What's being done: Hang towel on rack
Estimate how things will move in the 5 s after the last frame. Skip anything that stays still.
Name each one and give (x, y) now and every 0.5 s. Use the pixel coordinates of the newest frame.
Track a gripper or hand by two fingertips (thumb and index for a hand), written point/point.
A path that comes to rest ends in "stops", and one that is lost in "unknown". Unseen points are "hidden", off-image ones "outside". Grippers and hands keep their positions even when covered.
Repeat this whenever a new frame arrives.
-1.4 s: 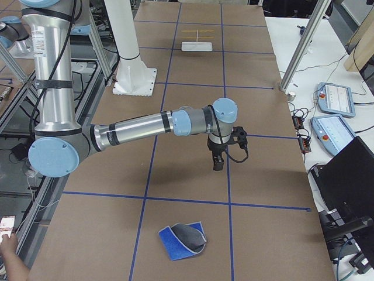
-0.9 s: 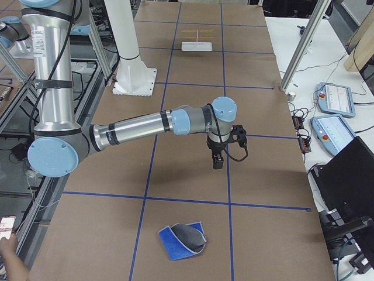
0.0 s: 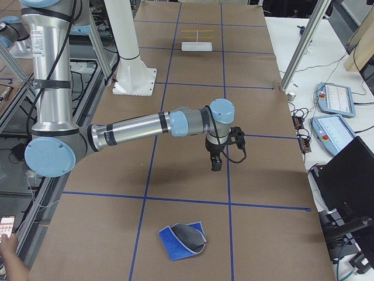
blue and grey towel: (183, 240) (183, 240) (183, 240) (183, 240) (183, 240) (183, 240) (183, 240) (184, 237) (187, 231) (190, 224) (197, 196)
robot's right gripper: (210, 152)/(214, 169) (199, 172)/(205, 188) (186, 195)/(194, 211) (174, 207)/(181, 222) (168, 217)/(175, 231) (167, 221)/(173, 234) (167, 224)/(172, 234) (167, 225)/(171, 234) (171, 229)/(171, 230) (177, 219)/(177, 219) (199, 165)/(199, 165)

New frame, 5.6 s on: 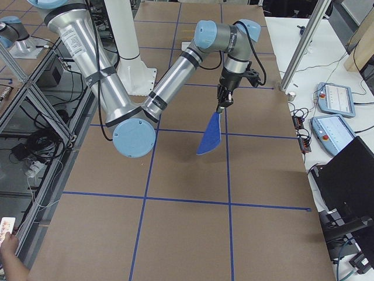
blue and grey towel: (211, 135) (215, 113) (219, 91) (219, 76) (217, 66) (216, 62) (216, 60) (217, 59) (216, 61) (216, 62) (214, 59)
robot's left gripper: (221, 1)/(223, 4) (223, 15)/(229, 16) (215, 26)/(224, 27) (209, 42)/(221, 40) (215, 44)/(228, 41) (217, 44)/(230, 40) (219, 46)/(230, 42) (224, 45)/(225, 45) (224, 45)/(224, 45) (221, 44)/(221, 44) (212, 37)/(212, 37)
robot's right gripper: (218, 112)/(218, 112) (220, 83)/(221, 83) (225, 62)/(225, 62) (228, 48)/(228, 48) (224, 41)/(224, 41) (223, 37)/(223, 38) (222, 36)/(222, 36) (222, 36)/(222, 36) (222, 35)/(221, 38) (222, 35)/(217, 46) (222, 45)/(217, 57)

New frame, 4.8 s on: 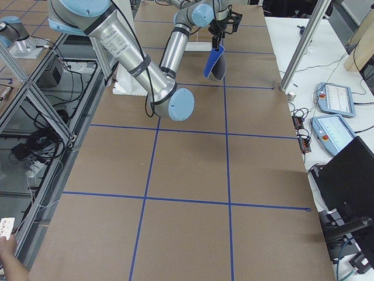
blue and grey towel: (216, 63) (212, 54) (209, 45) (207, 39) (207, 36) (206, 34) (207, 36) stops
robot's left gripper: (217, 42)/(217, 42) (208, 32)/(208, 32) (204, 24)/(204, 24) (207, 17)/(207, 17) (206, 16)/(206, 16) (204, 17)/(207, 16) (206, 12)/(211, 10) (213, 6)/(214, 7) outside/(217, 4) outside/(217, 0) outside
robot's right gripper: (222, 40)/(217, 52) (222, 46)/(217, 58) (226, 55)/(222, 67) (229, 60)/(225, 72) (229, 66)/(226, 78) (229, 69)/(226, 81) (230, 77)/(228, 89) (228, 95)/(228, 108) (225, 118)/(227, 133) (215, 143)/(219, 160) (208, 157)/(212, 175)

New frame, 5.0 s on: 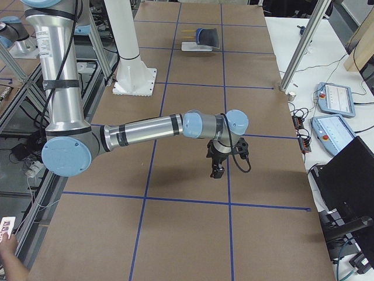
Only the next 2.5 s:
human hand holding remote: (5, 233)/(13, 234) (6, 234)/(14, 235) (8, 231)/(16, 232) (9, 226)/(18, 227) (11, 223)/(20, 223) (11, 221)/(22, 221)
robot's right gripper: (208, 158)/(212, 176) (207, 160)/(211, 179) (209, 157)/(213, 175) (213, 154)/(217, 173) (214, 152)/(218, 171) (215, 151)/(219, 170)

